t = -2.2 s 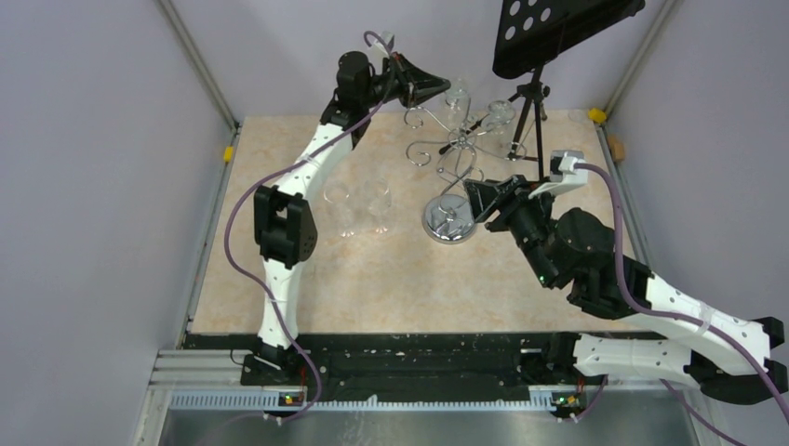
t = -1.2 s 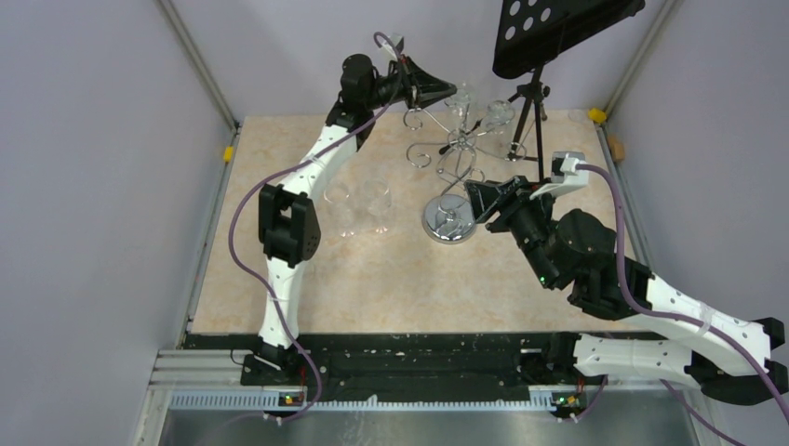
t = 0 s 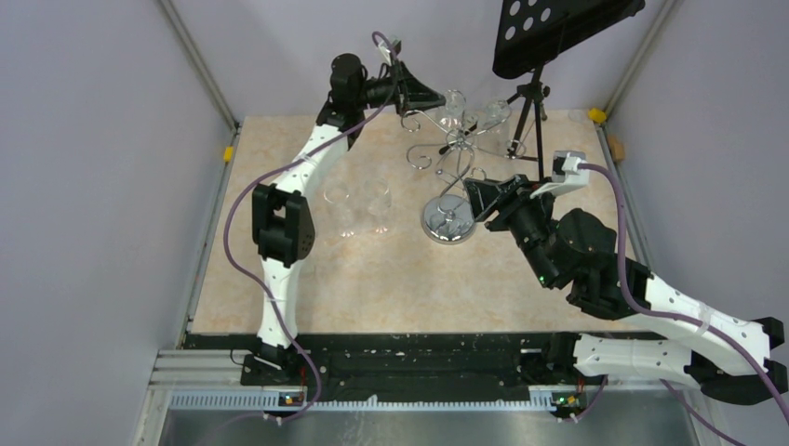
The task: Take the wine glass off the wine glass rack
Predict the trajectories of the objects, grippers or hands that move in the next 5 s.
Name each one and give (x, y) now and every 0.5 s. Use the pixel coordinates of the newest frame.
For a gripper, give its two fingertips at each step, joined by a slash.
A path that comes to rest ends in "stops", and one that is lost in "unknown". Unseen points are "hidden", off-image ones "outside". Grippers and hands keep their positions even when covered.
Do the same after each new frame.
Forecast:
clear wine glass: (450, 111) (431, 108) (395, 98) (366, 110) (360, 142) (360, 164) (350, 177) (345, 188) (351, 182) (350, 194) (343, 214)
robot's left gripper: (443, 98)/(443, 98) (422, 92)/(422, 92) (386, 82)/(386, 82) (351, 89)/(351, 89) (324, 134)/(324, 134) (322, 147)/(322, 147) (307, 159)/(307, 159) (300, 165)/(300, 164) (312, 161)/(292, 153) (246, 177)/(269, 167) (218, 197)/(250, 184)
robot's right gripper: (469, 178)/(484, 179) (468, 179)/(482, 179) (455, 181)/(481, 181) (429, 190)/(453, 183) (399, 186)/(413, 182) (385, 199)/(384, 184) (372, 212)/(370, 198) (362, 219)/(361, 218) (358, 205)/(358, 205) (358, 202)/(358, 201) (342, 247)/(342, 246)

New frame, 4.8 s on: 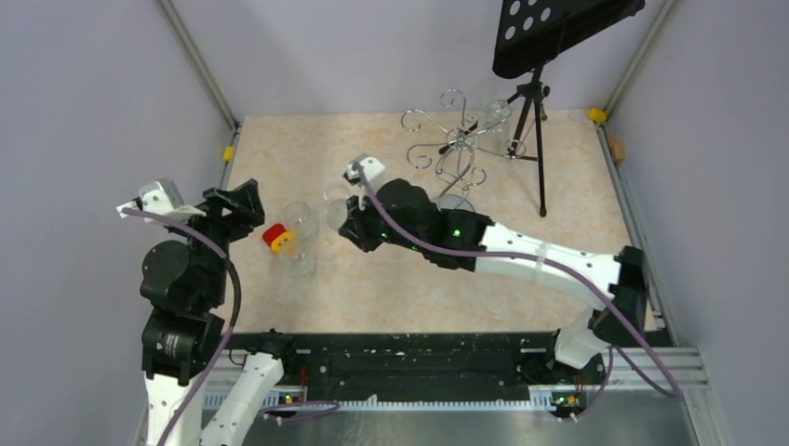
clear wine glass: (343, 214) hidden hidden hidden (334, 256) stops
robot's left gripper: (223, 191)/(253, 178) (206, 203)/(238, 187) (202, 210)/(235, 193) (205, 210)/(237, 194) (203, 203)/(237, 188) (222, 198)/(257, 188) (244, 193)/(278, 191) (254, 196)/(284, 192) (257, 195)/(285, 191) (253, 196)/(280, 189) (248, 199)/(275, 190)
robot's right gripper: (342, 229)/(343, 229) (340, 260)/(340, 259) (340, 270)/(341, 269) (342, 273)/(344, 270) (328, 261)/(334, 255) (342, 214)/(364, 196) (462, 124)/(495, 119) (514, 107)/(526, 112) (505, 105)/(509, 110) stops

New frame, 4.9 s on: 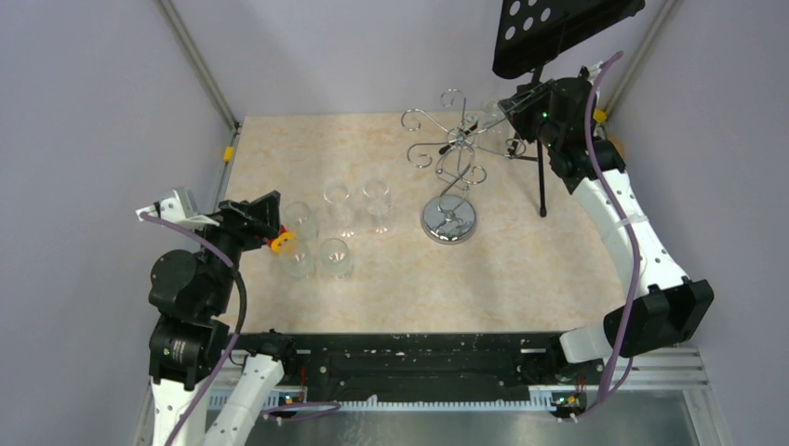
clear wine glass: (493, 121) (492, 118) (489, 117) (491, 117) (494, 115) (497, 114) (486, 116) (480, 113) (481, 108) (498, 104) (507, 102)
robot's right gripper: (502, 103)/(505, 109) (499, 99)/(502, 105) (497, 102)/(497, 104) (499, 104)/(499, 104) (507, 97)/(507, 97) (511, 100)/(511, 100) (499, 104)/(499, 104) (477, 107)/(477, 107) (487, 97)/(487, 97) (509, 86)/(509, 86) (515, 84)/(515, 84)

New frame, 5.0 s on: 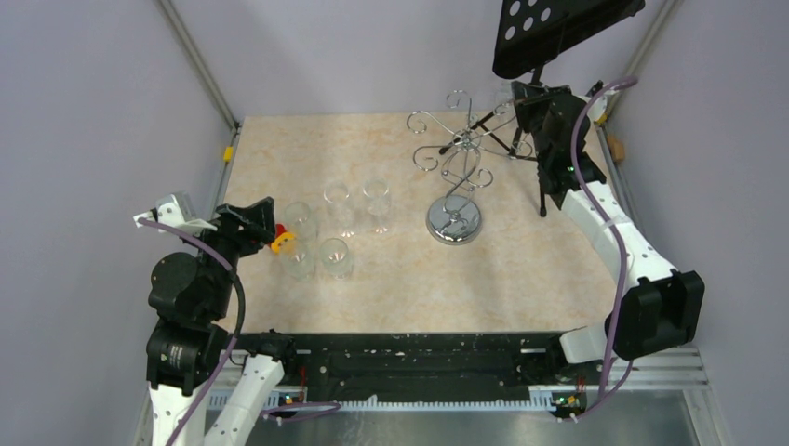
clear wine glass: (508, 102) (532, 102) (570, 160) (533, 216) (482, 226) (482, 212) (481, 205) (480, 207) (478, 212) (476, 215) (443, 223)
robot's left gripper: (241, 206)/(270, 195) (244, 205)/(272, 196) (270, 200)/(296, 198) (322, 205)/(339, 207) (350, 217)/(357, 216) (397, 223)/(391, 216) (434, 204)/(420, 198) (463, 209)/(447, 204) (459, 214)/(450, 213) (458, 216)/(458, 216) (440, 230)/(440, 231)
robot's right gripper: (516, 84)/(516, 84) (543, 91)/(543, 91) (580, 146)/(580, 146) (542, 206)/(542, 206) (499, 218)/(499, 218) (514, 208)/(514, 208) (517, 200)/(517, 200) (520, 200)/(520, 200) (527, 206)/(527, 206) (530, 199)/(518, 200) (535, 187)/(531, 195)

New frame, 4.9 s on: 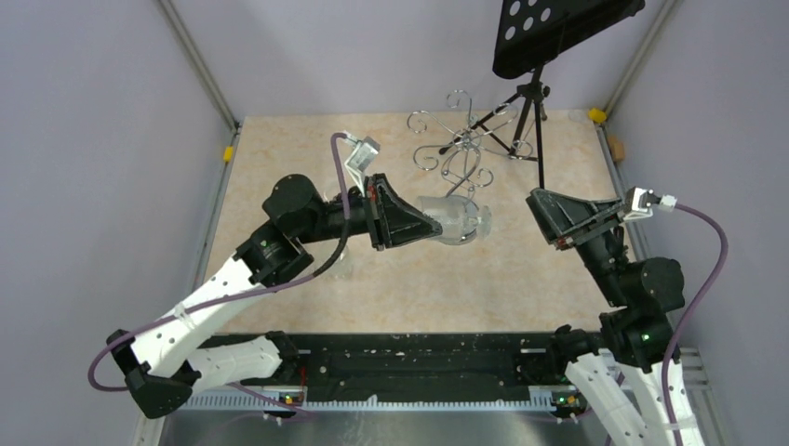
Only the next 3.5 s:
clear wine glass: (450, 219) (389, 249) hidden (380, 254) stops
robot's left gripper: (442, 227)/(442, 227) (394, 256)/(394, 256) (388, 260)/(389, 261) (389, 263)/(390, 263) (389, 254)/(394, 256) (374, 236)/(405, 249) (292, 209)/(332, 214) (205, 220)/(250, 215)
robot's right gripper: (535, 187)/(529, 194) (547, 190)/(552, 202) (551, 194)/(557, 206) (553, 196)/(559, 208) (554, 200)/(560, 212) (553, 201)/(560, 213) (564, 205)/(580, 218) (605, 205)/(633, 223)

